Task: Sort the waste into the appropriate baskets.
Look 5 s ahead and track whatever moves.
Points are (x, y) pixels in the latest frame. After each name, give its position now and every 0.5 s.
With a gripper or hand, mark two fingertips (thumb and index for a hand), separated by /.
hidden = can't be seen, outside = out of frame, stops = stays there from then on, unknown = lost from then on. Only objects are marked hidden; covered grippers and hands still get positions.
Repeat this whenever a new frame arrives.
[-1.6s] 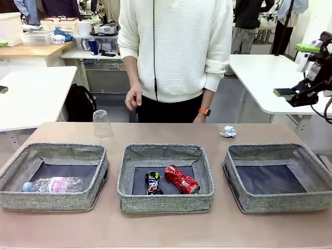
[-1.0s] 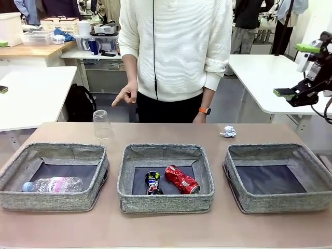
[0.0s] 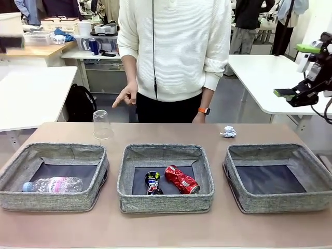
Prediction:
robot's left gripper: outside/(23, 41) (34, 28)/(43, 21) (53, 50)/(55, 43) (80, 100)/(77, 88) (80, 104)/(76, 93) (84, 124)/(81, 115) (88, 128)/(87, 120) (97, 132)/(96, 123) (106, 132)/(105, 124) (111, 128)/(110, 120) (112, 129)/(111, 122)

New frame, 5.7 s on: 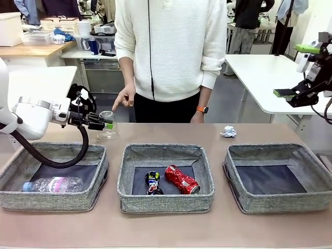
clear plastic cup: (107, 126) (96, 109) (81, 96) (77, 99) (81, 96) (100, 94) (139, 87) (165, 73) (165, 57) (163, 51) (164, 51)
hand on the left: (131, 105)/(113, 110) (130, 113)/(117, 119) (127, 126)/(123, 133) (122, 126)/(118, 133) (123, 126)/(119, 133) (130, 126)/(126, 133) (137, 126)/(133, 133) (139, 126)/(134, 133) stops
hand on the right: (190, 125)/(195, 132) (186, 124)/(191, 132) (182, 124)/(186, 131) (180, 123)/(185, 130) (181, 123)/(186, 131) (186, 124)/(190, 132) (191, 125)/(195, 132) stops
robot's left gripper: (112, 127)/(112, 123) (105, 115)/(104, 112) (86, 99)/(82, 98) (88, 98)/(82, 99) (88, 97)/(83, 99) (111, 87)/(102, 90) (149, 91)/(137, 93) (179, 73)/(166, 75) (174, 60)/(160, 61) (174, 54)/(160, 56) (175, 55)/(161, 56)

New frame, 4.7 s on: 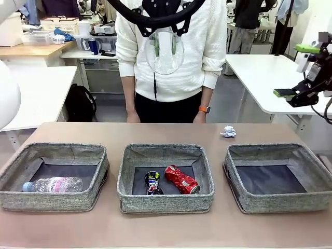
clear plastic cup: (164, 51) (164, 51) (164, 51) (164, 51) (164, 51) (164, 51) (143, 55) (89, 66) (35, 76) (4, 100) (8, 145)
hand on the left: (140, 126)/(135, 133) (141, 126)/(136, 133) (141, 126)/(136, 133) (140, 118)/(135, 125) (127, 109)/(114, 116) (110, 110)/(85, 118) stops
robot's left gripper: (175, 55)/(161, 57) (175, 55)/(161, 56) (175, 55)/(161, 56) (175, 55)/(161, 56) (175, 55)/(161, 56) (175, 55)/(161, 56) (175, 55)/(161, 56) (135, 29)/(122, 32) (42, 35)/(31, 38) (6, 125)/outside (11, 146)/outside
robot's right gripper: (277, 91)/(295, 49) (277, 91)/(295, 49) (277, 91)/(295, 49) (277, 91)/(295, 49) (277, 91)/(295, 49) (277, 91)/(295, 49) (277, 91)/(295, 49) (280, 99)/(296, 60) stops

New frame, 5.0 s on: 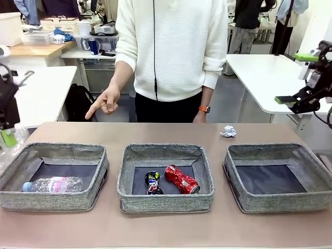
clear plastic cup: (8, 145) (26, 151) (39, 163) (48, 167) (77, 178) (79, 181) stops
plastic water bottle with pink label: (53, 185) (53, 185) (53, 185) (53, 185) (52, 185) (47, 183) stops
hand on the left: (110, 110)/(86, 119) (110, 112)/(86, 121) (110, 113)/(86, 122) (108, 114)/(85, 123) (111, 113)/(93, 122) (125, 112)/(125, 118) (123, 126)/(119, 133) (124, 126)/(120, 133) (125, 126)/(121, 133) (130, 125)/(126, 133) (135, 125)/(131, 133)
hand on the right: (193, 125)/(197, 132) (193, 125)/(197, 132) (192, 125)/(196, 132) (190, 125)/(195, 132) (188, 125)/(193, 132) (183, 125)/(188, 132) (179, 124)/(183, 131) (181, 125)/(185, 132) (184, 125)/(188, 132) (189, 117)/(193, 125) (195, 108)/(198, 118)
robot's left gripper: (11, 146)/outside (38, 151)/(27, 154) (51, 160)/(42, 164) (56, 155)/(37, 164) (55, 148)/(36, 160) (24, 121)/(23, 149) outside/(13, 100) (21, 64)/(34, 101) (13, 61)/(27, 100) stops

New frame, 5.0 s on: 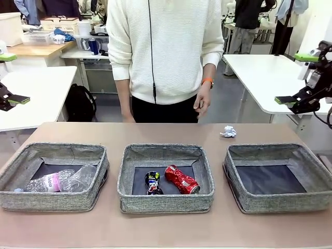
hand on the right: (195, 108)/(198, 118) (201, 105)/(223, 116) (201, 105)/(223, 116) (200, 105)/(222, 116) stops
robot's right gripper: (279, 98)/(294, 58) (279, 98)/(294, 58) (274, 106)/(282, 71) (271, 113)/(255, 102) (272, 114)/(254, 107) (262, 114)/(244, 113) (249, 124)/(232, 123) (239, 128)/(223, 127) (235, 132)/(225, 131) (232, 132)/(225, 131) (229, 132)/(228, 132)

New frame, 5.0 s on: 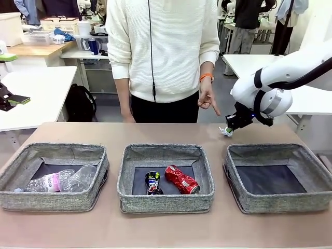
crumpled white paper: (227, 132) (239, 119) (259, 100) (259, 98) (210, 75) (155, 51) (148, 48) stops
hand on the left: (136, 125)/(131, 133) (135, 125)/(130, 132) (126, 125)/(122, 132) (122, 125)/(118, 133) (126, 125)/(121, 133) (131, 125)/(127, 132) (134, 125)/(129, 132) (136, 125)/(131, 132) (137, 125)/(132, 133) stops
hand on the right: (199, 104)/(220, 116) (194, 106)/(201, 113) (187, 119)/(191, 126) (182, 124)/(187, 131) (185, 124)/(189, 131) (189, 125)/(193, 132) (192, 126)/(196, 133) (193, 126)/(197, 133) (193, 125)/(198, 133) (198, 118)/(201, 124) (204, 106)/(206, 112)
robot's right gripper: (229, 132)/(228, 132) (239, 122)/(238, 121) (270, 95)/(268, 95) (269, 98)/(266, 98) (218, 63)/(214, 63) (164, 49)/(160, 49) (159, 47)/(155, 47) stops

